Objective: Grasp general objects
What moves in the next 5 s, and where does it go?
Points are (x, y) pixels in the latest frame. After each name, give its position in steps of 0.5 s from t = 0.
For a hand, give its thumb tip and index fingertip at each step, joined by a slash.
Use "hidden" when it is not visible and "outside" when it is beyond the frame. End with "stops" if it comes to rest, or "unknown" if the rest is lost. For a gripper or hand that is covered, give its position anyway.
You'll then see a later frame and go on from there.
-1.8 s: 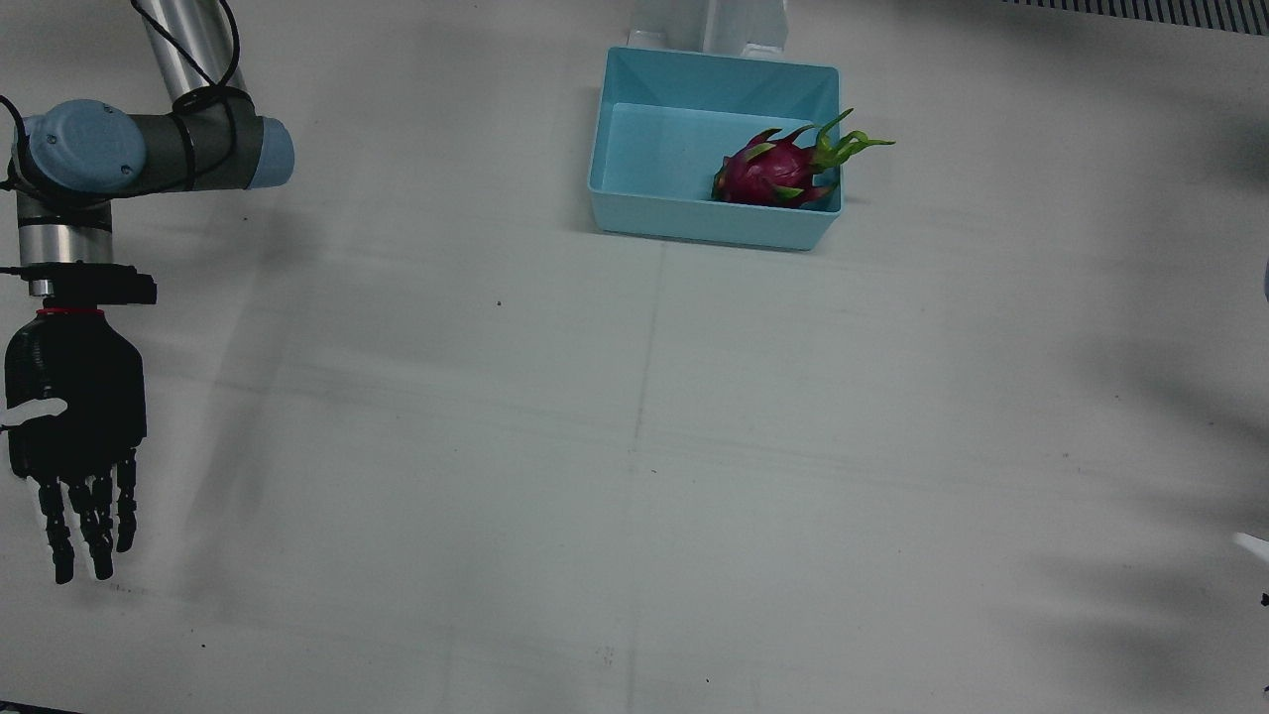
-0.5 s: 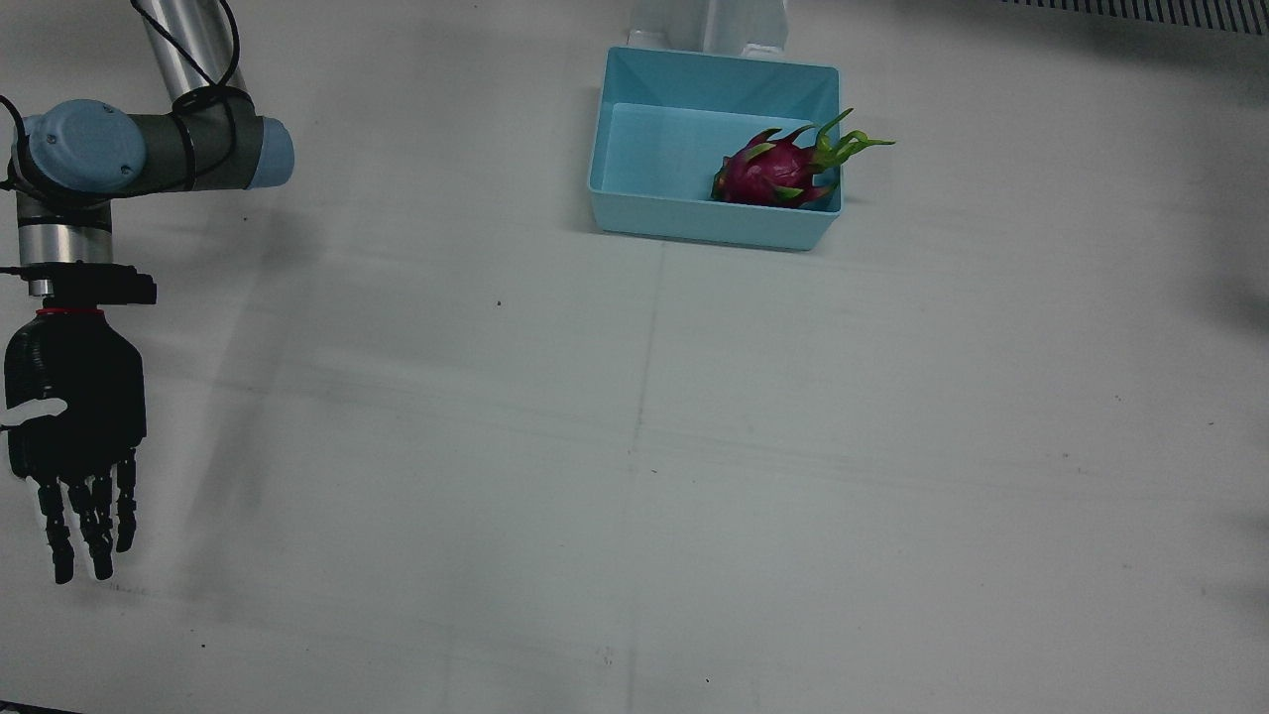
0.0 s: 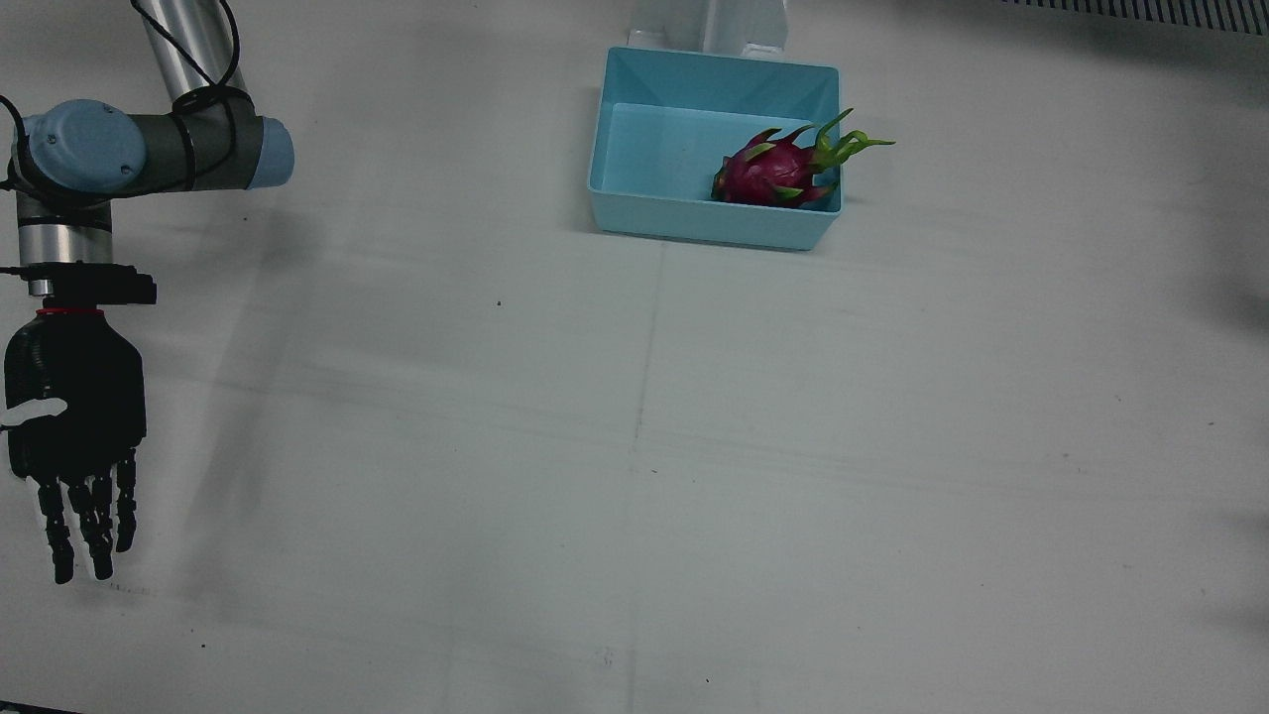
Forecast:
pink dragon fruit: (781, 169) (781, 169) (781, 169) (861, 229) (1000, 335) (1139, 441) (1193, 500) (1173, 520) (1154, 540) stops
metal reacher grabber tool: hidden hidden (974, 480) (1007, 496) (1065, 524) (1123, 552) hidden hidden hidden hidden hidden

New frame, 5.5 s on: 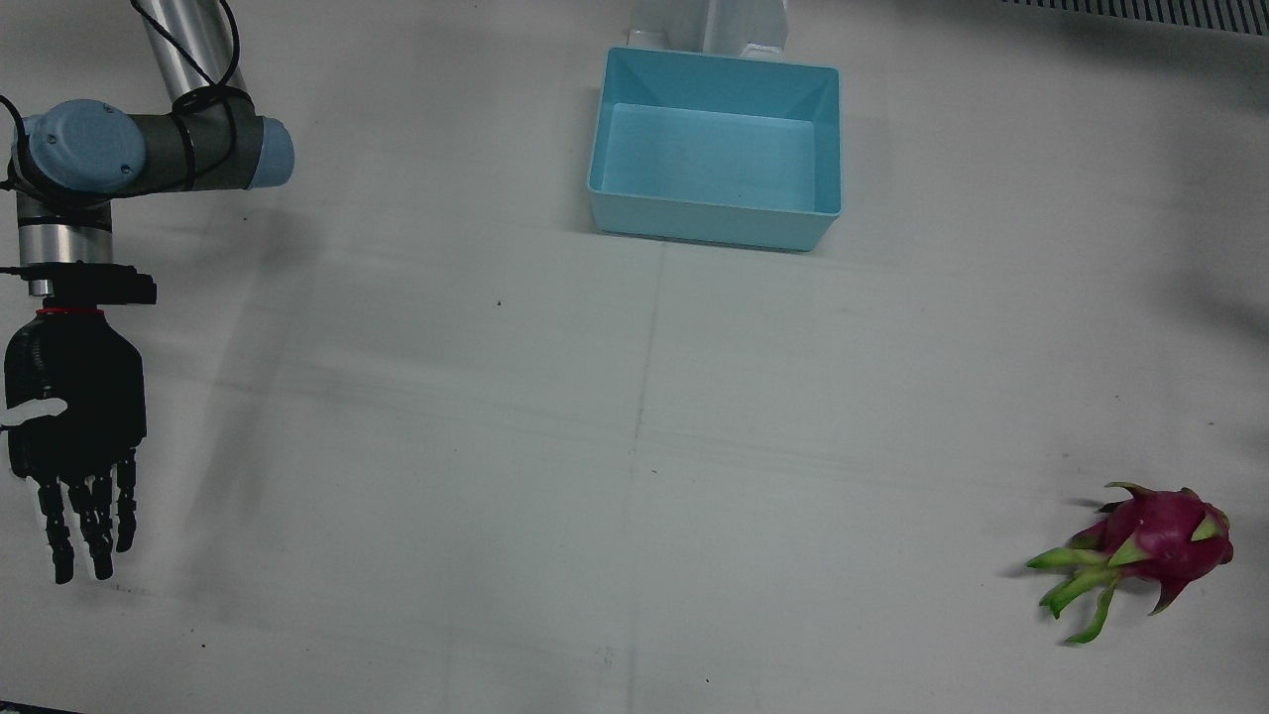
right robot hand: outside outside outside (1168, 472)/(1209, 607) (1172, 476)/(1194, 599) (1122, 468)/(1136, 587) (1069, 456)/(1080, 577) (1025, 444)/(1038, 572) (1052, 457)/(1077, 594) (1079, 470)/(1116, 616) (1109, 492)/(1137, 628)

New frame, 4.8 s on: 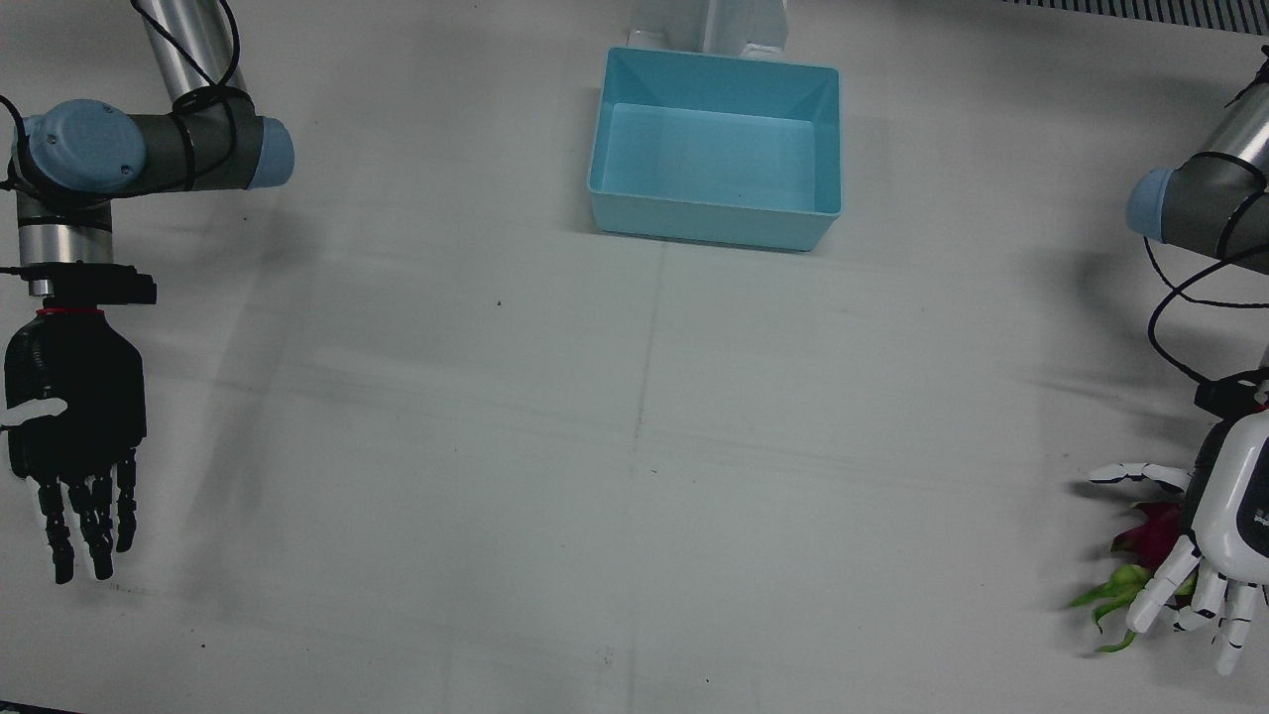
pink dragon fruit: (1170, 551) (1165, 548) (1147, 514) (1124, 471) (1099, 410) (1067, 316) (1019, 222) (872, 130) (787, 85) (761, 87) (737, 126)
right robot hand: (1092, 476)/(1136, 627) (1127, 509)/(1138, 628) (1120, 479)/(1112, 579) (1102, 432)/(1080, 516) (1092, 368)/(1060, 431) (1095, 273)/(1062, 305) (1078, 180)/(1043, 185) (924, 104)/(882, 100) (834, 68)/(789, 57) (807, 67)/(757, 54) (830, 39)/(709, 63)

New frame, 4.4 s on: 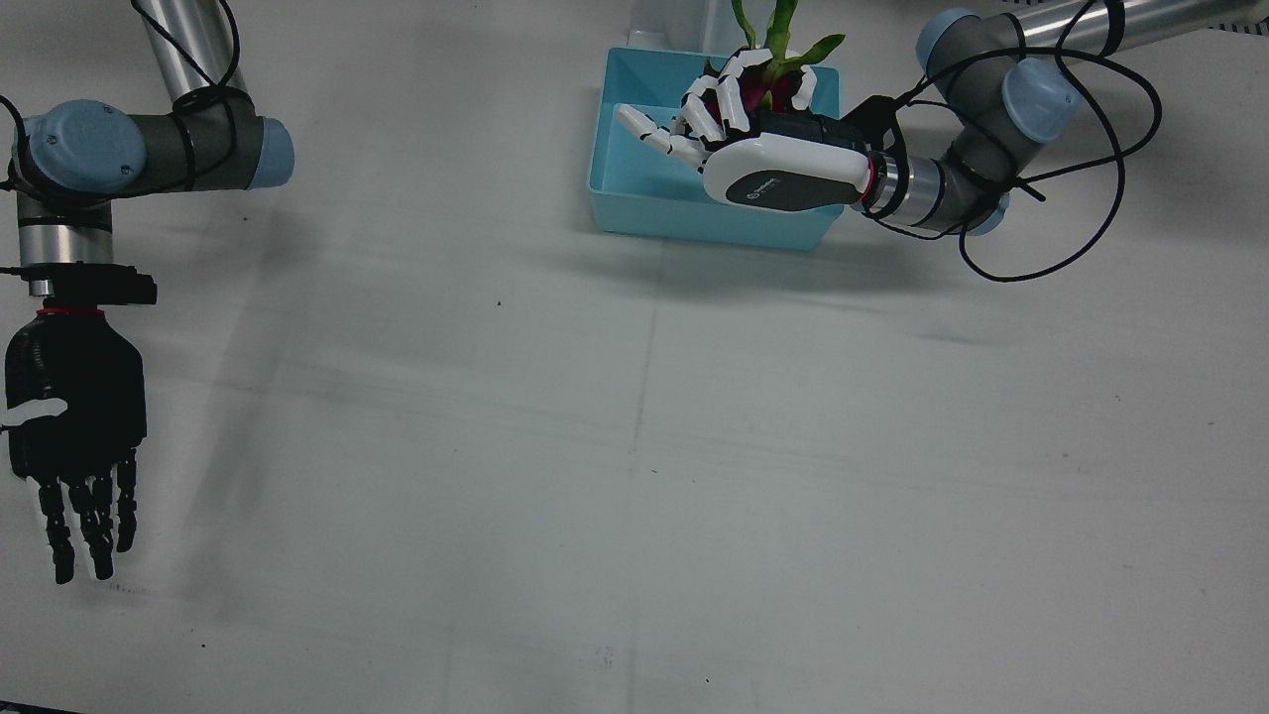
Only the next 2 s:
pink dragon fruit: (763, 83) (739, 122) (715, 160) (710, 169) (710, 169)
right robot hand: (805, 69)/(761, 54) (827, 42)/(714, 62) (850, 14)/(667, 71) (903, 154)/(788, 195) (965, 343)/(958, 352)

